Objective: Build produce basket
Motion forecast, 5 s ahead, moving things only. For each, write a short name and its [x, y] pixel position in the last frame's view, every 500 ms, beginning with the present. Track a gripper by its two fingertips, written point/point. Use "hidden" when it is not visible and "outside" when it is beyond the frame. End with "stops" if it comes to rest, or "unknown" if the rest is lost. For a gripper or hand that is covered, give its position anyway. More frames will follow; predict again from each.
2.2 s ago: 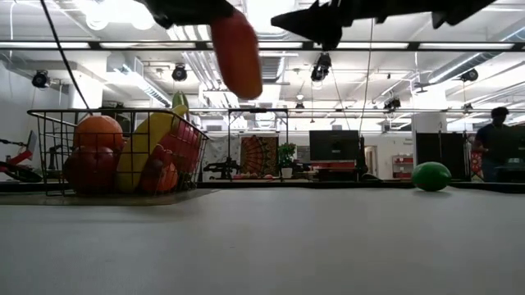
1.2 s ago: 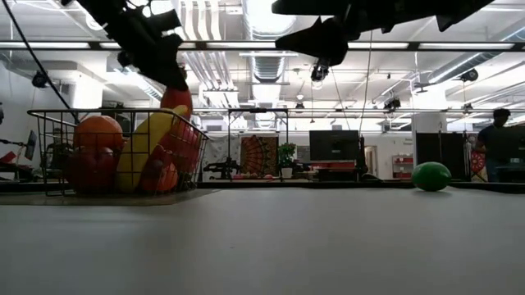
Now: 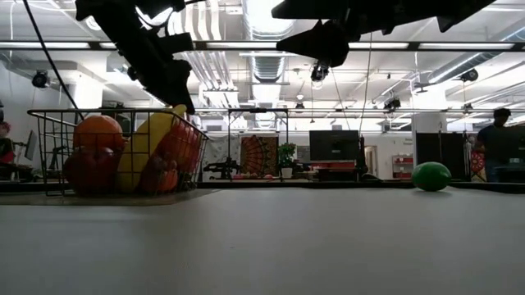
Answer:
green lime: [431, 176] [431, 176] [431, 176] [431, 176] [431, 176] [431, 176] [431, 176] [431, 176] [426, 175] [402, 163] [324, 117]
robot's left gripper: [180, 105]/[191, 109] [175, 72]/[185, 69] [184, 41]/[190, 36] [187, 33]/[192, 31] [187, 33]/[192, 31] [187, 33]/[192, 31] [187, 33]/[192, 31] [187, 33]/[192, 31] [188, 32]/[193, 30] [189, 30]/[194, 27] [195, 30]/[198, 24]
robot's right gripper: [273, 14]/[277, 44] [278, 35]/[283, 64] [273, 65]/[290, 85] [322, 112]/[346, 115] [383, 146]/[410, 140] [403, 155]/[426, 145] [409, 166]/[432, 156] [409, 172]/[432, 162] [414, 179]/[437, 169] [393, 166]/[410, 161] [311, 107]/[321, 112]

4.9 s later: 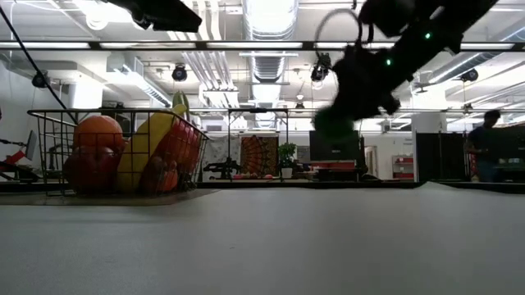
green lime: [333, 125] [287, 83] [278, 83] [278, 83] [277, 82] [278, 83] [277, 79] [277, 73] [277, 70] [276, 78] [251, 76]
robot's left gripper: [193, 26]/[197, 20] [210, 32]/[211, 23] [245, 32]/[242, 18] [267, 48]/[269, 36] [265, 57]/[271, 49] [266, 57]/[269, 52] [267, 53]/[269, 49] [267, 57]/[270, 48] [267, 56]/[269, 49] [267, 57]/[269, 51] [259, 63]/[259, 58]
robot's right gripper: [327, 121]/[339, 125] [286, 78]/[291, 85] [276, 79]/[282, 85] [276, 78]/[282, 85] [276, 77]/[282, 83] [276, 78]/[282, 85] [276, 74]/[281, 81] [276, 62]/[281, 70] [276, 62]/[281, 70] [275, 59]/[281, 74] [279, 33]/[284, 61]

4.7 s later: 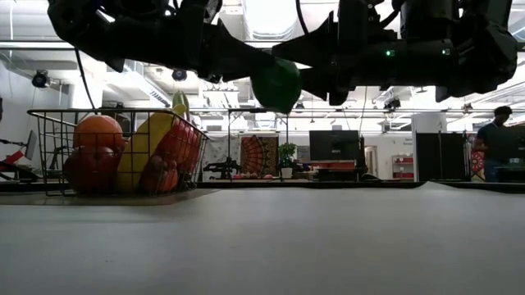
green lime: [276, 83] [235, 72] [189, 92] [144, 111] [143, 125] stops
robot's left gripper: [266, 63]/[268, 58] [237, 55]/[235, 49] [153, 62]/[158, 58] [141, 89]/[151, 93] [143, 100]/[156, 108] [143, 81]/[143, 76] [130, 42]/[121, 29] [128, 58]/[120, 51] [131, 67]/[122, 63] [133, 72]/[123, 69] [133, 86]/[123, 86]
robot's right gripper: [275, 52]/[281, 74] [282, 28]/[287, 58] [287, 33]/[294, 60] [287, 33]/[293, 61] [287, 38]/[294, 66] [298, 53]/[297, 73] [330, 65]/[327, 77] [363, 56]/[357, 68] outside/[368, 24] outside [403, 21]/[370, 39]

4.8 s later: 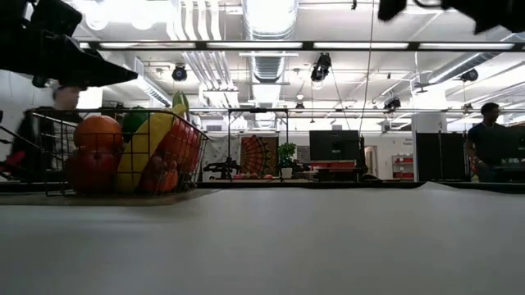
robot's left gripper: [134, 78]/[124, 76] [133, 98]/[122, 100] [134, 102]/[124, 105] stops
robot's right gripper: outside [426, 48]/[394, 60] [422, 83]/[402, 89] [419, 107]/[400, 111] [418, 104]/[401, 113] [417, 105]/[401, 115] [417, 118]/[401, 127] [414, 105]/[399, 117] [422, 86]/[402, 91] stops

